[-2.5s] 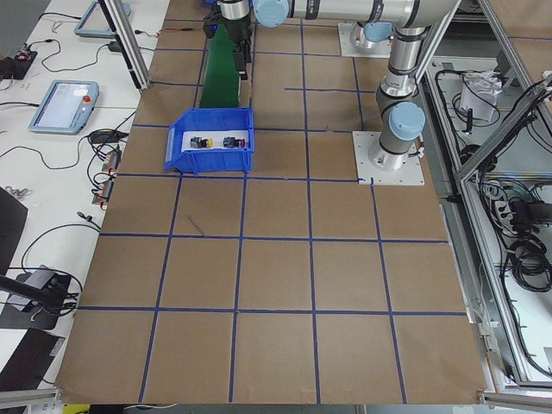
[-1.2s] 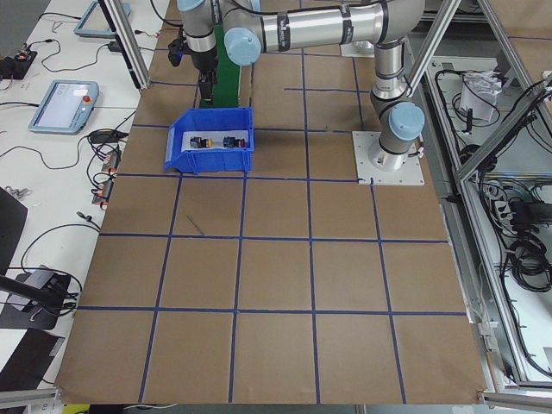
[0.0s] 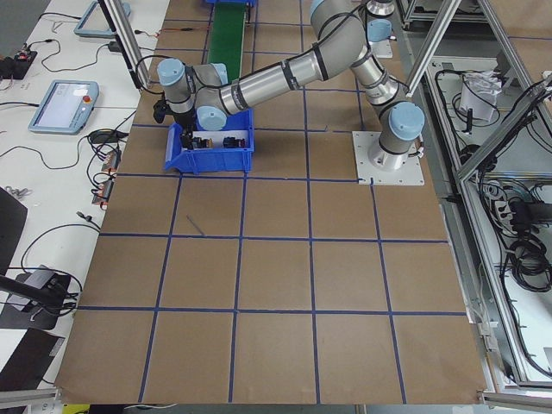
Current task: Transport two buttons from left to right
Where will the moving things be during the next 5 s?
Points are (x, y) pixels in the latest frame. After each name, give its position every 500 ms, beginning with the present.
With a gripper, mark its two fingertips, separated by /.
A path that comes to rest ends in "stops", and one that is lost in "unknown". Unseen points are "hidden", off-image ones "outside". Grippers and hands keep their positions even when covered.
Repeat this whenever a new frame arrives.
yellow push button: (201, 142) (201, 142) (201, 142) (200, 137) (203, 122) (208, 102) (213, 82) (214, 83) stops
robot's left gripper: (191, 150)/(195, 132) (193, 151)/(196, 134) (195, 150)/(197, 139) (194, 140)/(196, 133) (202, 108)/(203, 101) (208, 80)/(208, 74) (207, 86)/(207, 81) (209, 91)/(209, 84) (205, 90)/(206, 75) (197, 117)/(200, 99) (211, 131)/(214, 113)

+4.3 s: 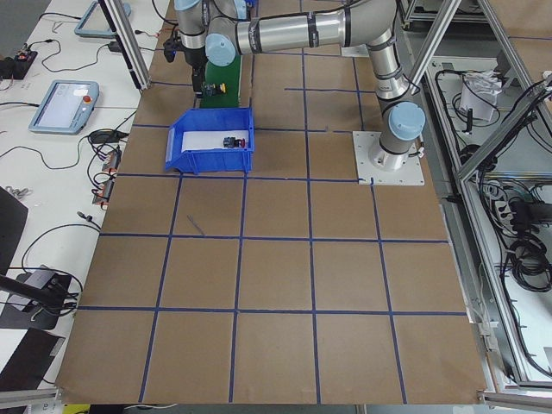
red push button: (234, 142) (234, 142) (234, 142) (234, 142) (234, 142) (234, 142) (234, 142) (234, 142) (232, 128) (229, 112) (224, 101)
robot's left gripper: (198, 105)/(200, 89) (204, 127)/(208, 109) (217, 136)/(220, 118) (221, 140)/(223, 126) (228, 146)/(229, 132) (229, 148)/(230, 135) (230, 149)/(231, 138) (227, 147)/(228, 139) (226, 137)/(226, 129) (228, 108)/(228, 100) (223, 75)/(224, 67)
robot's right gripper: outside outside outside outside outside outside (251, 8)/outside (241, 22)/(242, 10) (233, 37)/(234, 25) (220, 53)/(221, 41) (213, 61)/(213, 48)

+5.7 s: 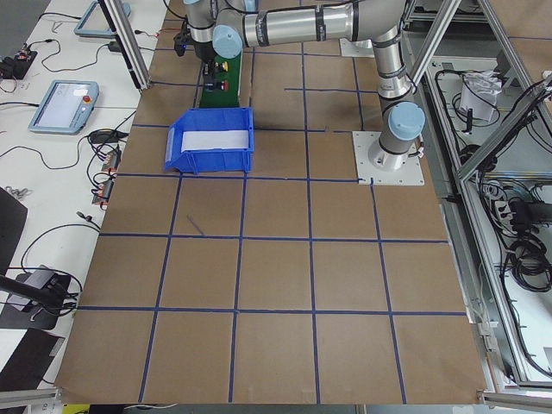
red push button: (217, 85) (216, 89) (216, 93) (217, 98) (223, 87) (223, 85) (223, 83) (224, 81) (224, 79) stops
robot's left gripper: (210, 99)/(211, 92) (211, 101)/(211, 94) (211, 97)/(212, 90) (210, 99)/(211, 89) (207, 96)/(209, 80) (215, 81)/(216, 65) (234, 74)/(233, 57) (240, 77)/(239, 60) (240, 74)/(240, 57) (244, 71)/(245, 54) (253, 69)/(254, 53)
robot's right gripper: (211, 67)/(211, 54) (210, 70)/(211, 59) (210, 67)/(210, 63) (209, 49)/(209, 45) (213, 19)/(212, 14) outside outside outside outside outside outside

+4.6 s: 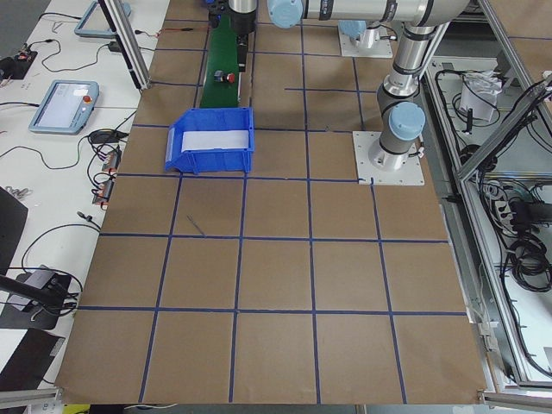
red push button: (224, 77) (225, 74) (225, 72) (225, 70) (226, 68) (226, 66) (226, 64) (226, 62) (226, 60) stops
robot's left gripper: (246, 71)/(247, 54) (253, 69)/(254, 52) (255, 62)/(254, 45) stops
robot's right gripper: outside outside outside outside outside outside outside outside outside outside (226, 17)/(229, 11)

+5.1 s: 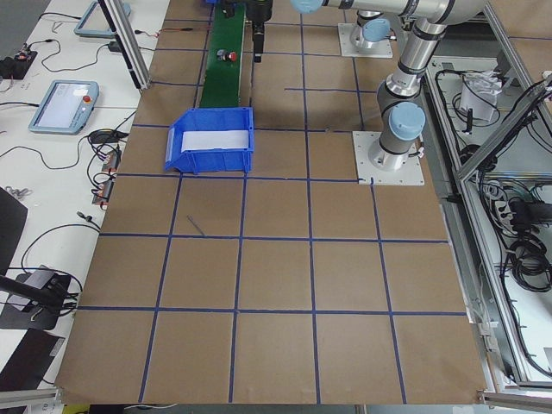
robot's right gripper: (226, 21)/(230, 14) (225, 31)/(230, 24) (220, 39)/(225, 30) (217, 44)/(222, 34) (216, 47)/(220, 37) (218, 49)/(222, 39) (222, 49)/(225, 42) (221, 27)/(221, 22) outside outside outside

